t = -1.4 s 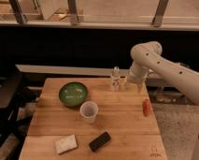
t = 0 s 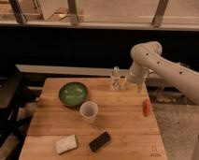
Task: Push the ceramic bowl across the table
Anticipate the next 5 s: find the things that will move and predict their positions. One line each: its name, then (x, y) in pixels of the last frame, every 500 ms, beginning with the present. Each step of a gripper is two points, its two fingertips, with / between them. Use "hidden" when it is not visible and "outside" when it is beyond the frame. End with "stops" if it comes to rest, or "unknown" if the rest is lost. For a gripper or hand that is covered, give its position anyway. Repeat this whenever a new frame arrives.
green ceramic bowl: (73, 94) (73, 94) (73, 94) (73, 94) (73, 94) (73, 94) (73, 94) (73, 94) (73, 94) (65, 94) (58, 93)
robot's right gripper: (123, 90)/(140, 93) (127, 91)/(135, 92) (127, 86)/(128, 87) (112, 86)/(113, 86) (109, 86)/(110, 86) (109, 86)/(111, 86) (102, 91)/(103, 92) (94, 96)/(95, 96) (90, 98)/(91, 98) (82, 96)/(83, 96) (75, 96)/(76, 96)

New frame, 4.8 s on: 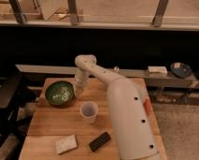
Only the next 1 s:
green ceramic bowl: (60, 93) (55, 92) (53, 92)
robot's right gripper: (77, 96)/(78, 96) (71, 96)/(72, 96) (72, 92)/(74, 92)

